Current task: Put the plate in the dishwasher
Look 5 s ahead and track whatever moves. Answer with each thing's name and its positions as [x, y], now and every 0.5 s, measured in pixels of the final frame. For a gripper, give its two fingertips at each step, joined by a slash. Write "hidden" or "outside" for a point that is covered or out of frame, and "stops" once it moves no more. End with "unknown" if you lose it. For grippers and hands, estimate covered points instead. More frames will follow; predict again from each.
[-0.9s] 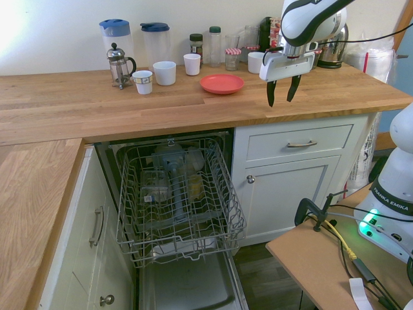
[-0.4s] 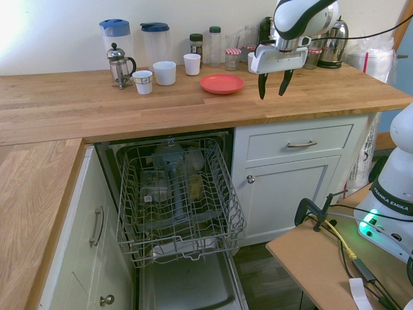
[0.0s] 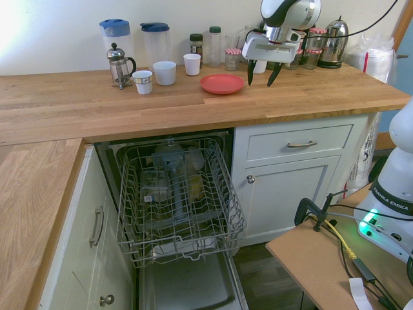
red plate: [222, 84] [222, 84] [222, 84] [222, 84] [220, 84] [219, 84] [216, 82] [205, 72] [195, 62] [173, 69] [152, 76]
robot gripper: [250, 85]/[268, 87] [238, 79]/[255, 83] [231, 77]/[247, 83] [228, 79]/[244, 86] [230, 81]/[241, 84] [232, 83]/[239, 82] [231, 80]/[234, 80] [219, 62]/[221, 61] [207, 43]/[207, 42] [181, 53]/[181, 51] [155, 63]/[156, 60]

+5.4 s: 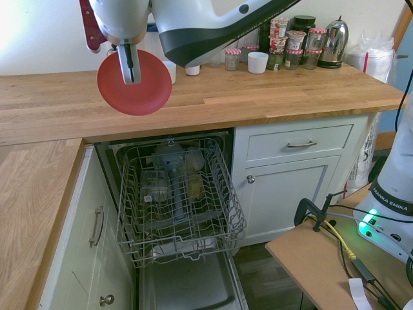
red plate: [134, 82] [137, 91] [141, 100] [144, 122] [148, 149] [150, 172] [153, 185] [154, 195] [154, 204] [155, 205] [159, 206]
robot gripper: [134, 71]/[135, 67] [135, 80]/[136, 76] [136, 88]/[136, 85] [137, 113]/[138, 110] [143, 143]/[143, 140] [148, 170]/[148, 166] [153, 185]/[153, 182] [155, 196]/[155, 192] [155, 205]/[155, 201] [156, 209]/[154, 201] [157, 220]/[152, 199]

